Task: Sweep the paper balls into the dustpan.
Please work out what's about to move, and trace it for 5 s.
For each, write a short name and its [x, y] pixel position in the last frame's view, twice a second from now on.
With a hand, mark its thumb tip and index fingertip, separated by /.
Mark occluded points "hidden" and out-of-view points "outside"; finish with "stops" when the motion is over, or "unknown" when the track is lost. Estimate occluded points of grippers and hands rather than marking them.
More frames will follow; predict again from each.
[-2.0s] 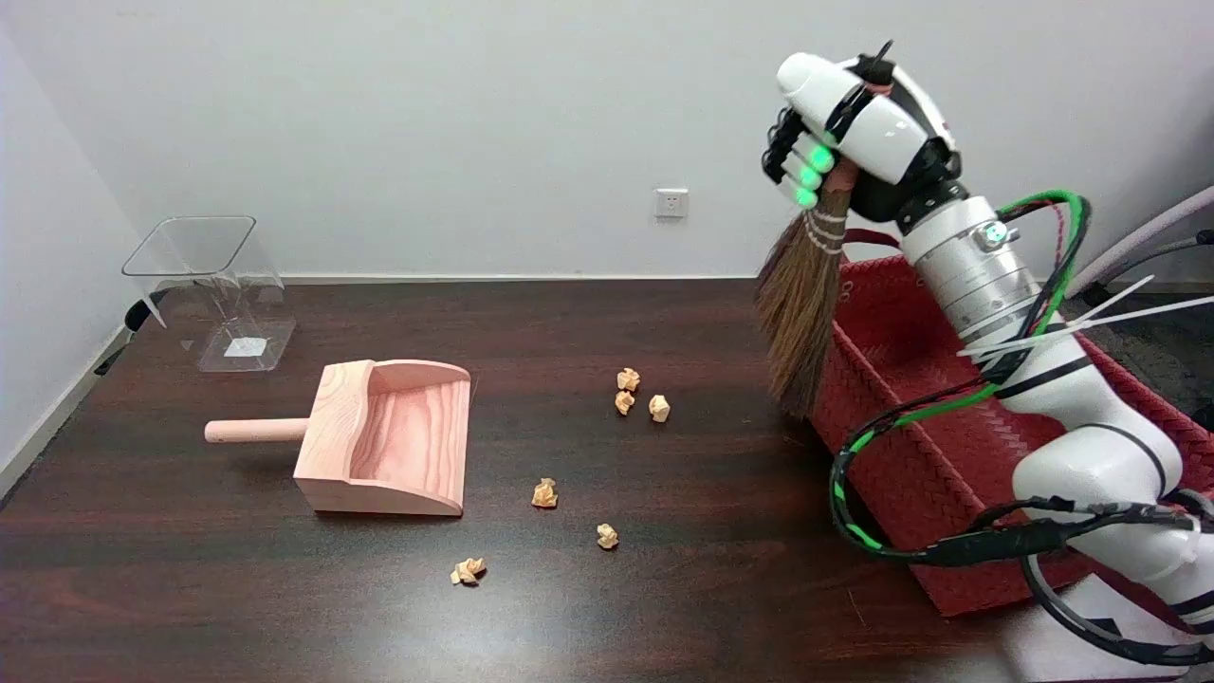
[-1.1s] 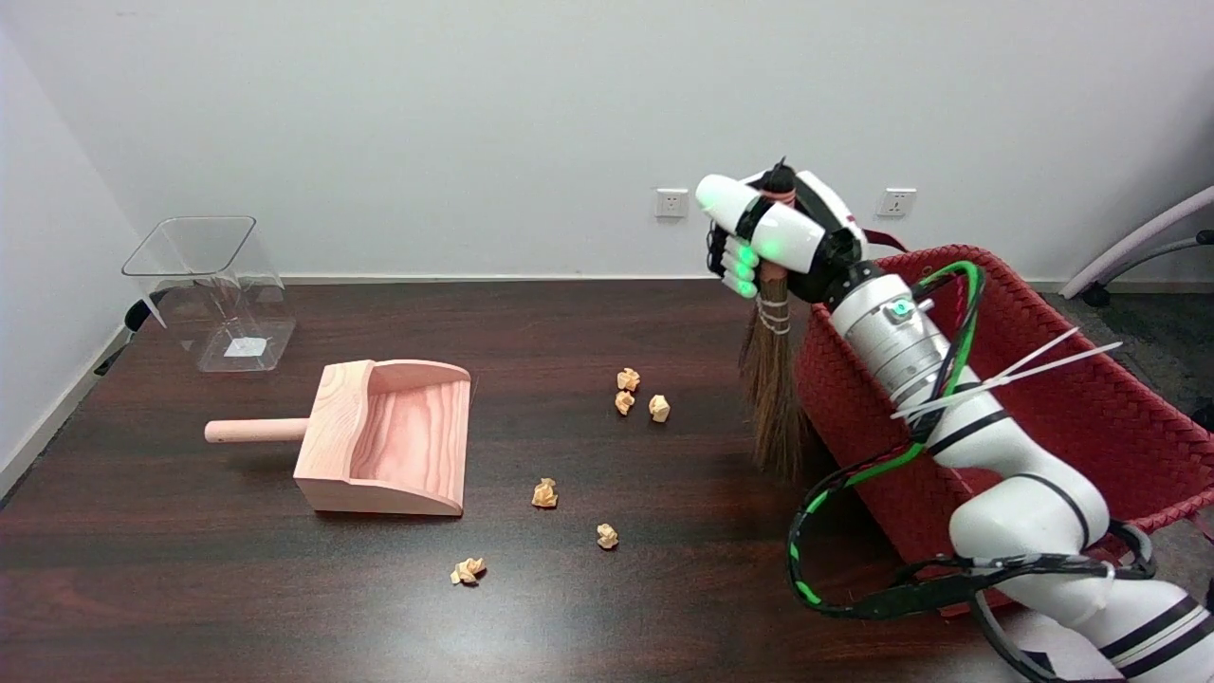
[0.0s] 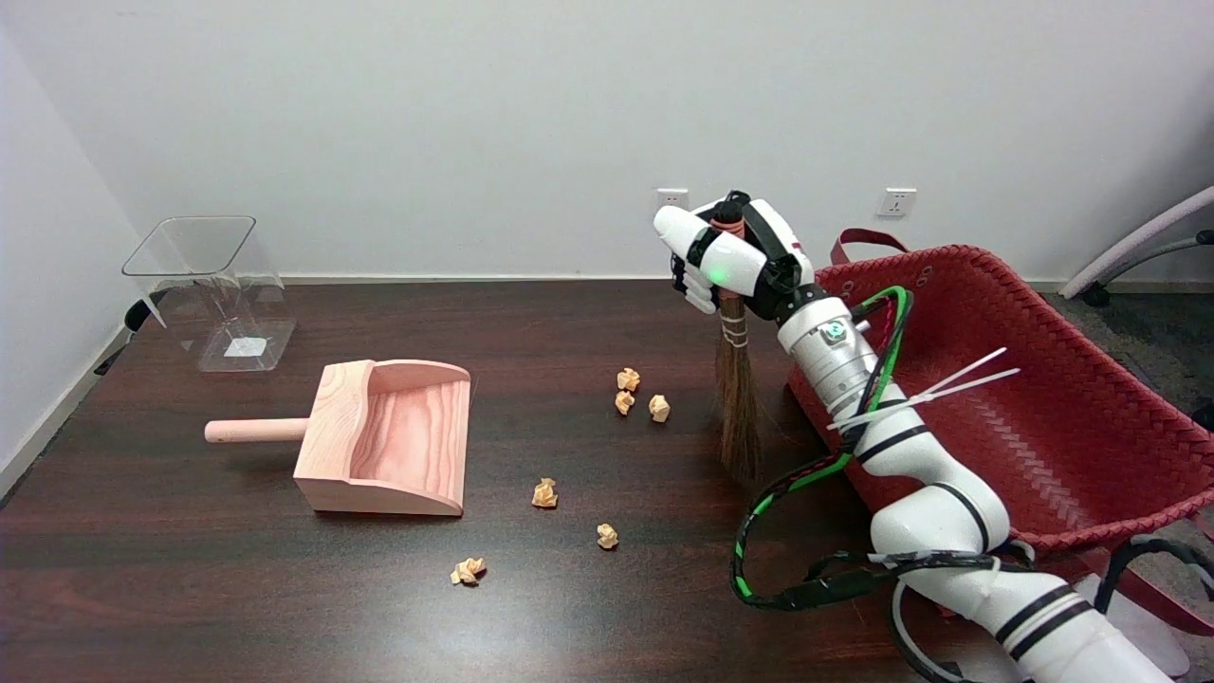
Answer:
brown straw hand broom: [734, 345] [725, 338] [710, 334] [691, 345] [667, 359] [645, 368] [613, 359] [596, 357] [588, 338] [621, 319] [614, 345]
crumpled paper ball: [628, 379] [628, 379] [628, 379] [628, 379] [628, 379] [628, 379] [594, 389] [586, 400] [584, 398] [589, 390] [590, 389]
crumpled paper ball: [624, 402] [624, 402] [624, 402] [624, 402] [624, 402] [624, 402] [599, 408] [579, 412] stops
crumpled paper ball: [658, 408] [658, 408] [658, 408] [658, 408] [658, 408] hidden [605, 421] [584, 427] stops
white five-fingered robot hand: [664, 220]/[698, 268] [651, 211]/[687, 258] [633, 216]/[672, 258] [611, 231]/[651, 266] [582, 247]/[626, 279] [550, 256]/[598, 288] [527, 243]/[573, 281] [508, 233]/[554, 275] [493, 218]/[543, 260] [519, 210]/[568, 247] [507, 239]/[558, 271]

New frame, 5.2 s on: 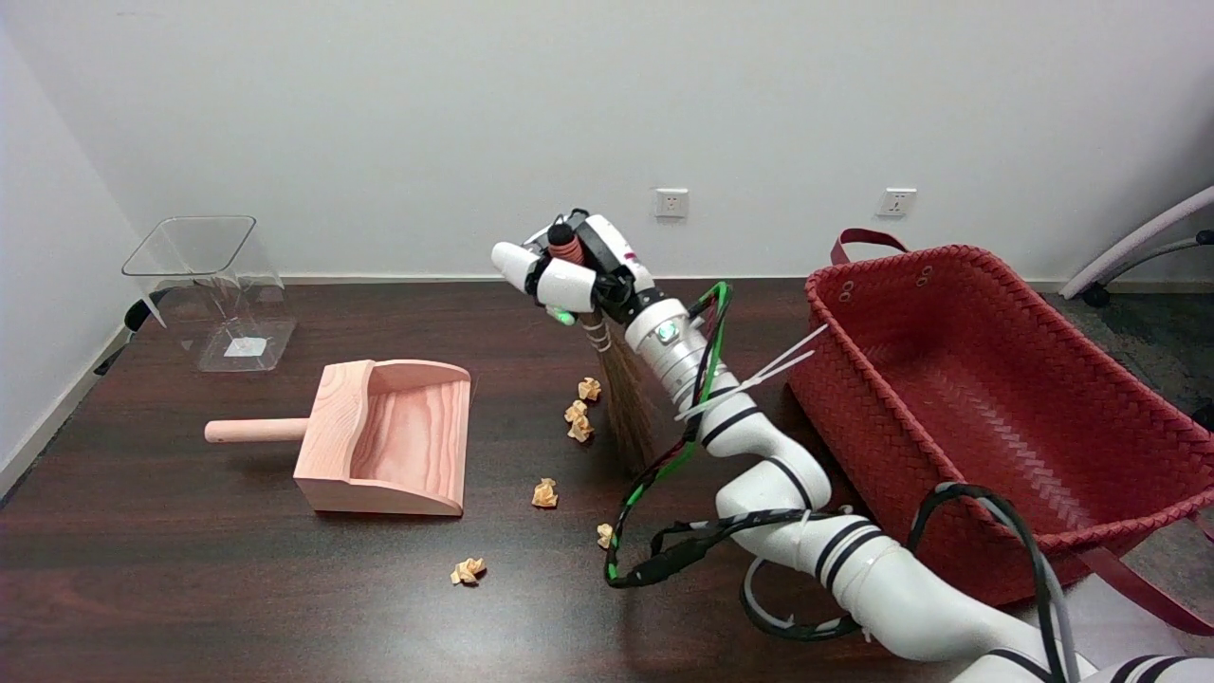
brown straw hand broom: [607, 360] [569, 379] [530, 380] [499, 365] [492, 342] [507, 348] [501, 381] [473, 395] [444, 381] [423, 358] [435, 362]
crumpled paper ball: [590, 389] hidden [506, 412] hidden [506, 412] [506, 412] [506, 412] hidden hidden hidden hidden
crumpled paper ball: [577, 412] hidden [512, 431] hidden [512, 431] [512, 431] [512, 431] hidden hidden hidden hidden
crumpled paper ball: [580, 429] hidden [518, 446] hidden [514, 448] [514, 448] [514, 448] hidden hidden hidden hidden
crumpled paper ball: [544, 493] [544, 493] [530, 492] [520, 491] [520, 491] [520, 491] [520, 491] [515, 491] [491, 491] stops
white five-fingered robot hand: [499, 254]/[550, 285] [449, 276]/[501, 304] [401, 274]/[458, 303] [364, 254]/[424, 284] [347, 231]/[409, 262] [360, 255]/[417, 279] [361, 294]/[416, 313] [330, 300]/[384, 322] [303, 272]/[360, 304] [289, 240]/[346, 282] [294, 271]/[348, 305]

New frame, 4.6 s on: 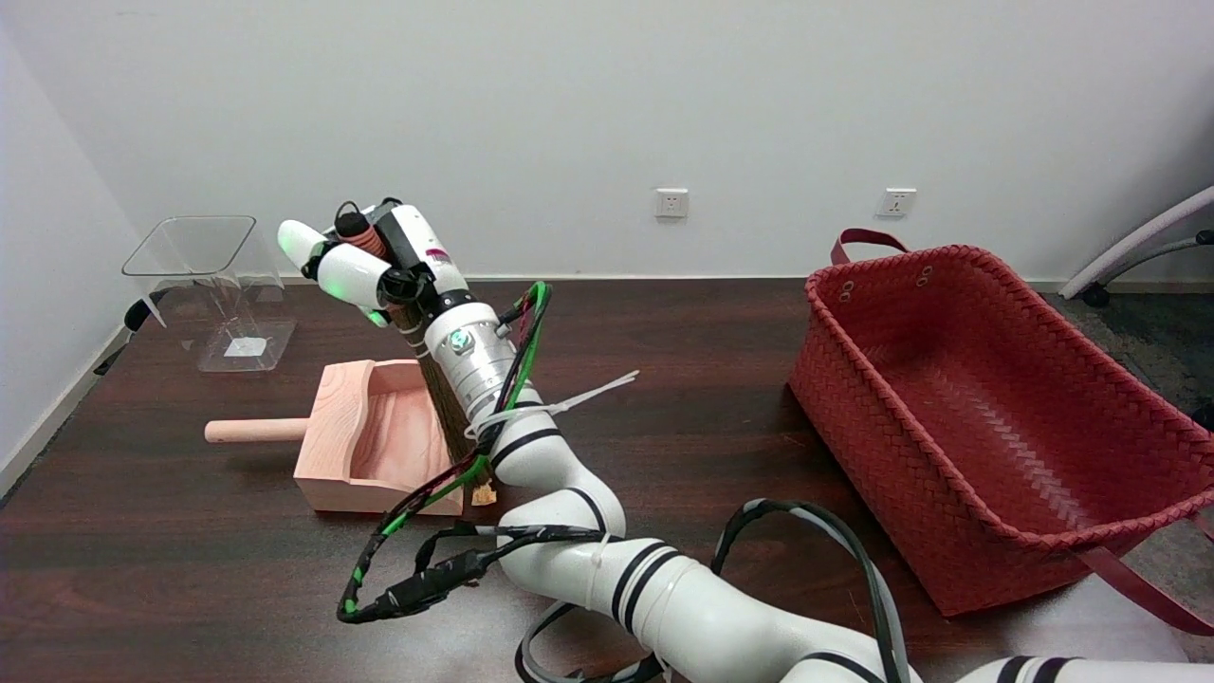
brown straw hand broom: [419, 353] [439, 365] [463, 382] [476, 387] [458, 373] [427, 372] [397, 379] [378, 356] [389, 304] [423, 312] [441, 339]
white five-fingered robot hand: [286, 233]/[343, 277] [296, 281]/[349, 313] [313, 324]/[362, 347] [328, 339]/[374, 359] [308, 318]/[357, 341] [266, 298]/[319, 324] [238, 275]/[297, 309] [221, 228]/[283, 271] [231, 174]/[292, 222] [271, 208]/[325, 246] [298, 258]/[347, 288]

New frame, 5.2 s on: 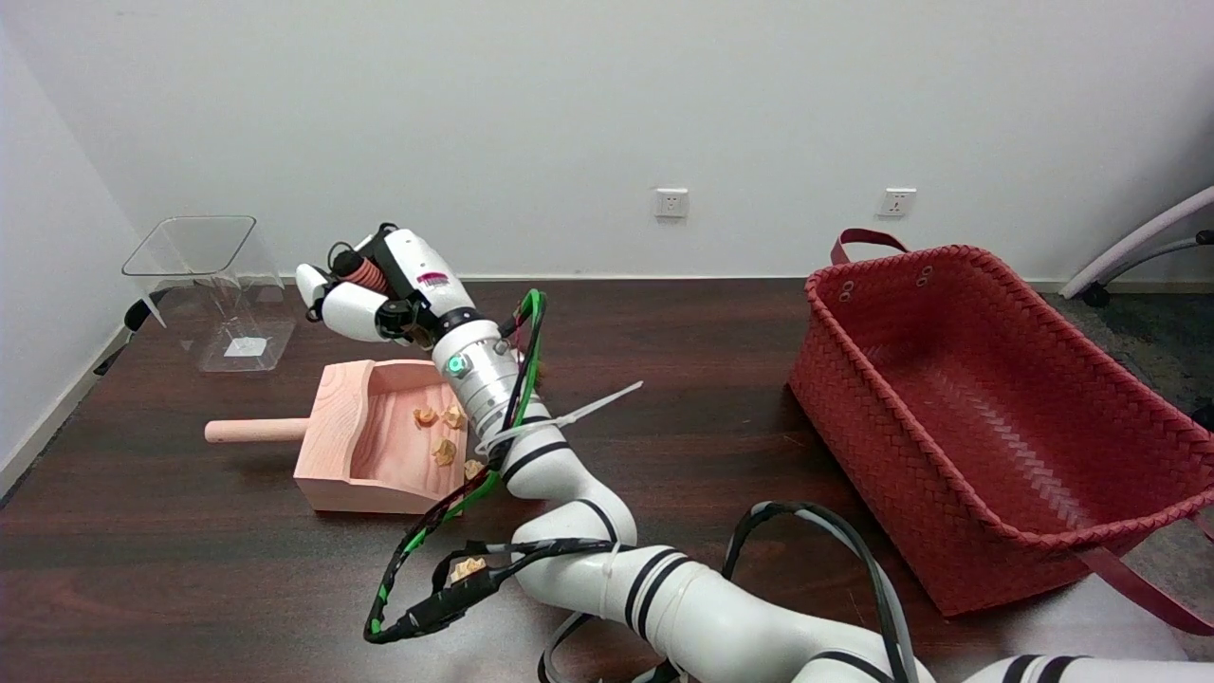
brown straw hand broom: [444, 349] [436, 368] [402, 387] [381, 375] [365, 368] [372, 375] [378, 381] [380, 387] [364, 386] [355, 368] [364, 335]
crumpled paper ball: [478, 471] [478, 471] hidden hidden hidden hidden hidden hidden hidden hidden [413, 476]
white five-fingered robot hand: [303, 275]/[353, 304] [288, 298]/[336, 323] [247, 305]/[305, 332] [221, 260]/[286, 299] [201, 232]/[271, 279] [202, 272]/[269, 307] [202, 313]/[267, 336] [201, 337]/[264, 353] [189, 297]/[258, 324] [187, 244]/[258, 285] [213, 181]/[278, 238]

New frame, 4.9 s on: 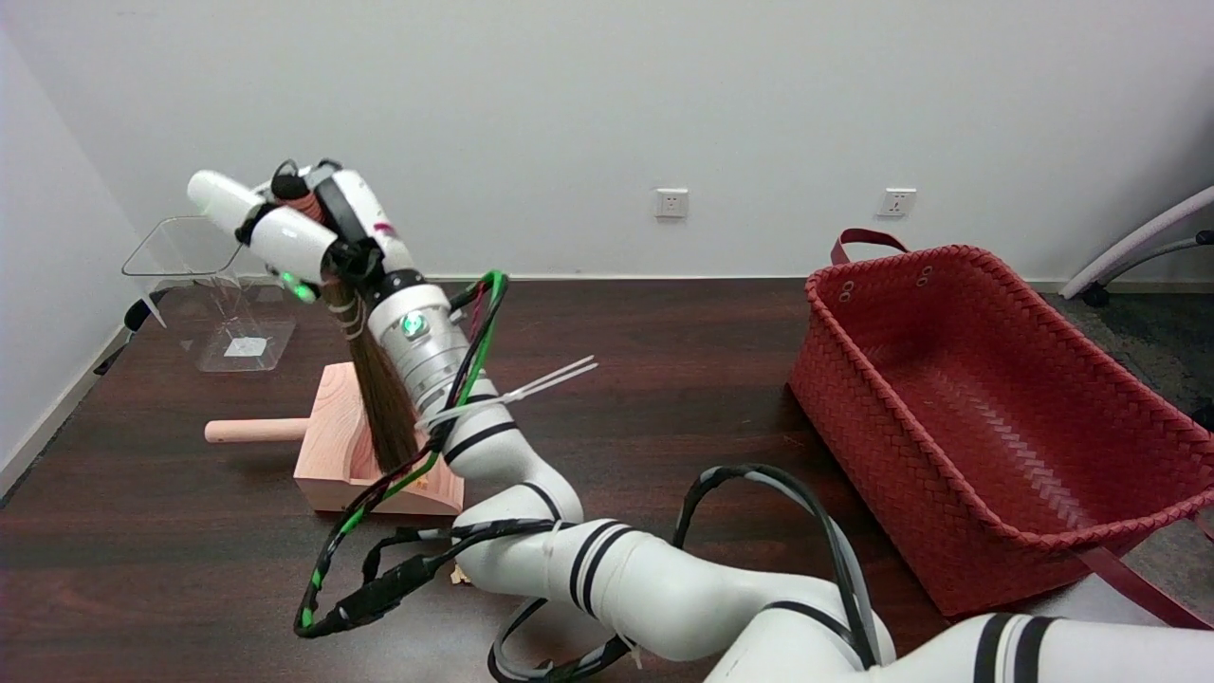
brown straw hand broom: [357, 334] [394, 337] [431, 341] [436, 379] [436, 433] [440, 461] [444, 484] [464, 515] [497, 524] [533, 503] [558, 473]
white five-fingered robot hand: [197, 186]/[266, 241] [275, 162]/[328, 228] [352, 138]/[390, 215] [377, 162]/[410, 235] [385, 205]/[419, 275] [404, 239]/[431, 309] [421, 271]/[442, 338] [450, 314]/[469, 375] [480, 338]/[502, 393] [513, 327]/[536, 382] [538, 303]/[560, 355]

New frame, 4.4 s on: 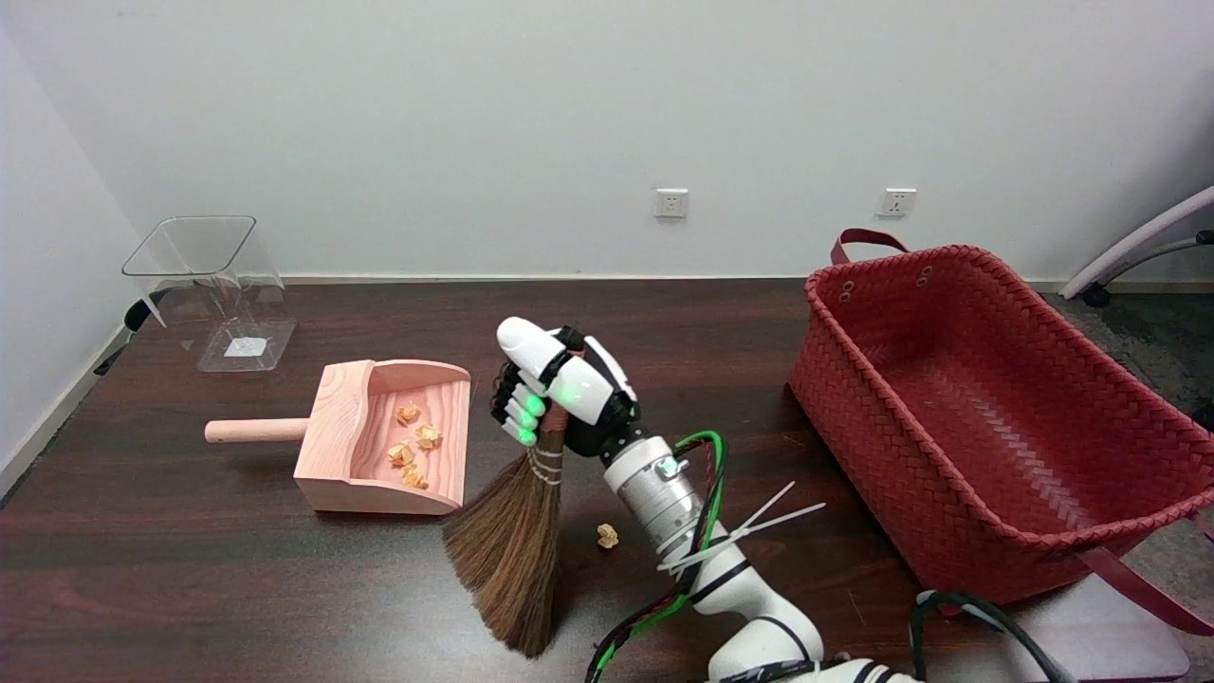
brown straw hand broom: [527, 508] [553, 479] [579, 450] [603, 418] [618, 373] [634, 328] [663, 354] [692, 404] [675, 436] [607, 417] [537, 402]
crumpled paper ball: [607, 537] [612, 531] [618, 526] [622, 520] [618, 511] [615, 503] [615, 501] [615, 501] [615, 501] [615, 501] hidden
white five-fingered robot hand: [508, 332]/[531, 387] [533, 308]/[556, 361] [559, 283]/[580, 334] [581, 252]/[602, 303] [595, 194]/[616, 250] [608, 137]/[629, 198] [597, 197]/[628, 246] [590, 285]/[630, 321] [561, 323]/[601, 357] [495, 294]/[535, 336] [419, 273]/[463, 319]

